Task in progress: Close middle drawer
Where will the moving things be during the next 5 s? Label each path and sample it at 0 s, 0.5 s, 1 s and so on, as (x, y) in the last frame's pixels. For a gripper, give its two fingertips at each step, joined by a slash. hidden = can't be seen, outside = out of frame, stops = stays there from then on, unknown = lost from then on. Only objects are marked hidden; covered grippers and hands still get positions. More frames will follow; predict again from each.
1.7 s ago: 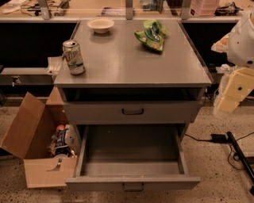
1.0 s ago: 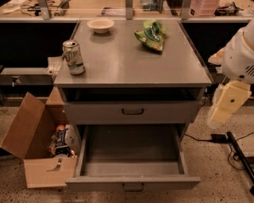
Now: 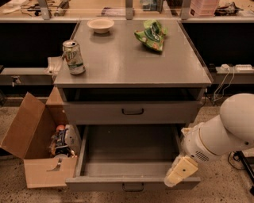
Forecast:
robot gripper: (182, 130)/(168, 184) (179, 136)/(166, 188) (167, 144)/(155, 191) (155, 164)/(148, 190) (149, 188)/(150, 192) (151, 197)/(152, 200) (152, 201)/(152, 201) (152, 200)/(153, 201) (157, 191)/(158, 193) (161, 187)/(161, 190) (162, 183)/(163, 186)

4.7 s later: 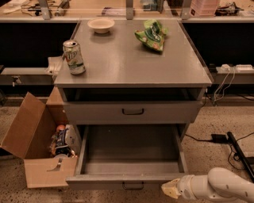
grey drawer with black handle: (132, 156) (132, 154) (132, 151) (132, 149) (132, 149) (132, 147) (131, 146) (131, 144) (131, 142) (131, 141) (131, 140)
robot gripper: (162, 186)/(163, 188) (162, 182)/(163, 185) (163, 179)/(163, 181) (164, 175)/(164, 178) (164, 174)/(165, 177) (163, 170)/(164, 174) (164, 169)/(164, 172) (163, 167)/(164, 170) (162, 165)/(163, 168) (162, 162)/(163, 165) (161, 160)/(162, 163)

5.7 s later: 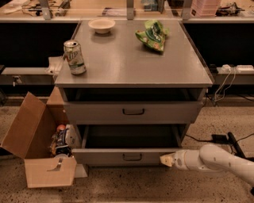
grey drawer with black handle: (132, 138) (131, 137) (131, 134) (131, 134) (131, 133) (131, 132) (131, 131) stops
robot gripper: (160, 157)/(161, 161) (160, 156)/(161, 159) (160, 153)/(160, 156) (159, 152)/(160, 154) (158, 149)/(158, 152) (158, 149)/(159, 152) (158, 147)/(159, 150) (158, 147)/(158, 149) stops

